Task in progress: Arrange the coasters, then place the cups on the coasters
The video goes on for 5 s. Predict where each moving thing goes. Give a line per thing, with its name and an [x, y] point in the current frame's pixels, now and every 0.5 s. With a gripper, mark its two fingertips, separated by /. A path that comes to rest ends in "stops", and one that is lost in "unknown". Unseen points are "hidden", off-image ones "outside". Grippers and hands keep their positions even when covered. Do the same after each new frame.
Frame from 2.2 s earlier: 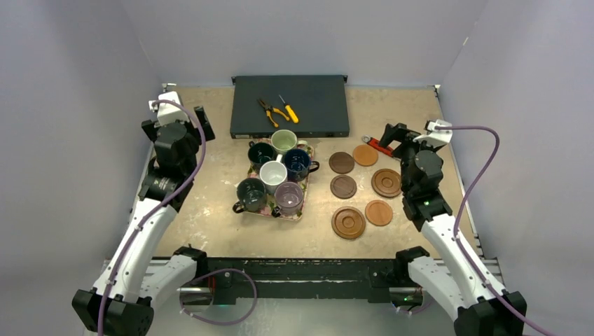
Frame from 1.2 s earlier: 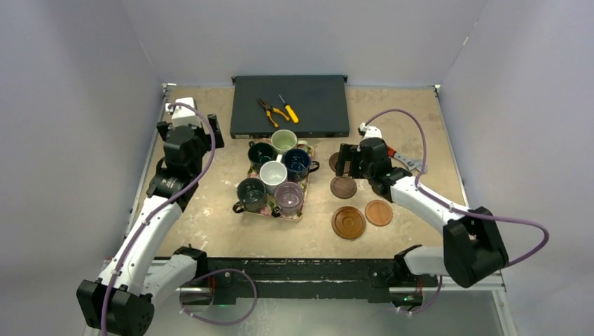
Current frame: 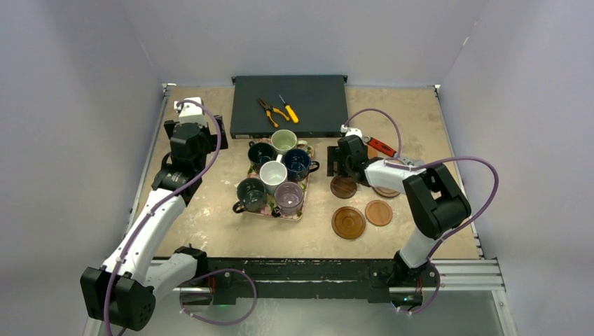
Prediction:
robot's left gripper: [188, 133]/[218, 129] [189, 134]/[219, 130] [189, 135]/[219, 131] [189, 135]/[219, 131] [189, 135]/[219, 132] [190, 136]/[219, 133] [190, 137]/[220, 134] [190, 137]/[220, 134] [195, 139]/[224, 136] stops
robot's right gripper: [330, 166]/[352, 166] [331, 161]/[352, 162] [331, 156]/[355, 157] [351, 157]/[375, 162] [351, 162]/[374, 167] [357, 159]/[378, 163] [358, 156]/[377, 160] [355, 144]/[379, 149] [334, 173]/[359, 175] [331, 190]/[356, 190] [331, 194]/[354, 193]

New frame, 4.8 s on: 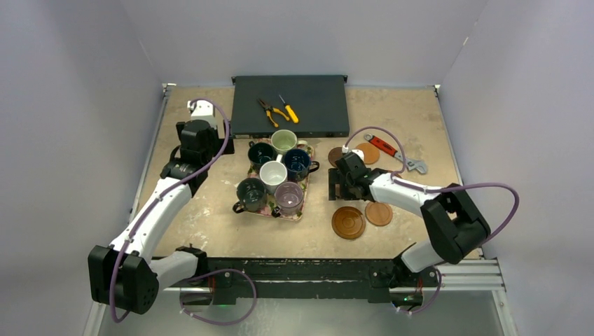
robot's right gripper: [331, 194]/[355, 193] [328, 191]/[351, 190] [325, 184]/[347, 184] [325, 182]/[349, 183] [338, 159]/[364, 163] [382, 170]/[403, 185] [392, 177]/[406, 191] [394, 174]/[404, 184] [392, 173]/[407, 189] [392, 182]/[405, 195] [393, 182]/[405, 193]

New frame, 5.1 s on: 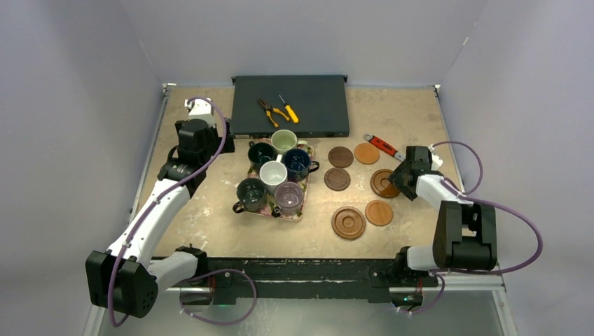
large ringed wooden coaster: [386, 183] [386, 183] [386, 182] [386, 182] [387, 182] [388, 179] [391, 173] [393, 168] stops
robot's right gripper: [393, 180]/[405, 191] [394, 172]/[405, 181] [396, 168]/[409, 179] [372, 175]/[389, 181] [370, 177]/[382, 180] [372, 172]/[381, 174] [379, 165]/[387, 167] [379, 159]/[387, 161] stops

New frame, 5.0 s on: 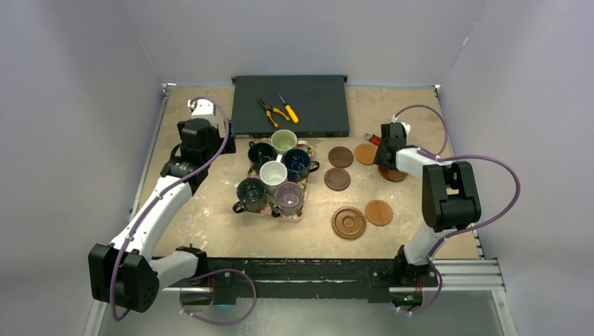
robot's right gripper: [379, 159]/[387, 162] [377, 158]/[384, 160] [375, 157]/[383, 160] [374, 160]/[382, 162] [372, 157]/[387, 162] [378, 167]/[398, 177] [387, 172]/[401, 182] [387, 168]/[399, 177] [389, 163]/[404, 175] [341, 184]/[357, 189] [333, 214]/[348, 218]

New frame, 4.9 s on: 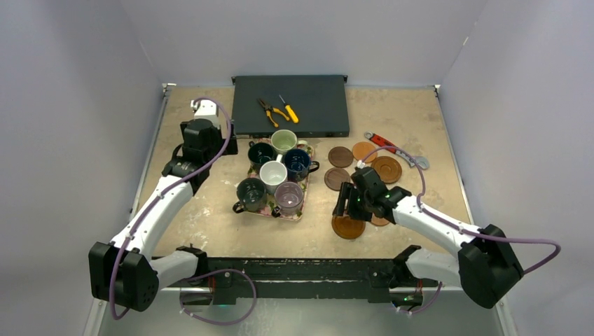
large ringed wooden coaster: [348, 223] [349, 220] [350, 217] [349, 213] [348, 210] [348, 207] stops
robot's right gripper: [333, 211]/[348, 215] [327, 212]/[343, 216] [331, 203]/[348, 208] [331, 199]/[348, 205] [330, 196]/[347, 202] [330, 193]/[346, 199] [331, 191]/[348, 197] [332, 183]/[352, 190] [356, 190]/[372, 199] [359, 192]/[371, 199] [364, 193]/[375, 200]

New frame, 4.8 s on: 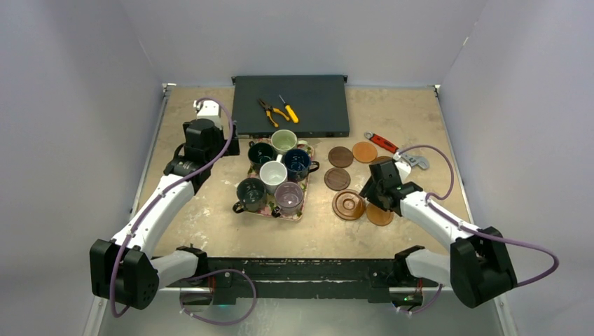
orange wooden coaster: [380, 213] [379, 210] [378, 202] [378, 196] [378, 196] [378, 196] hidden hidden hidden hidden hidden
robot's right gripper: [363, 191]/[374, 199] [366, 190]/[375, 197] [368, 183]/[376, 189] [369, 178]/[376, 183] [371, 177]/[379, 182] [372, 172]/[382, 179] [349, 192]/[369, 196] [350, 199]/[371, 203] [351, 198]/[372, 203] stops

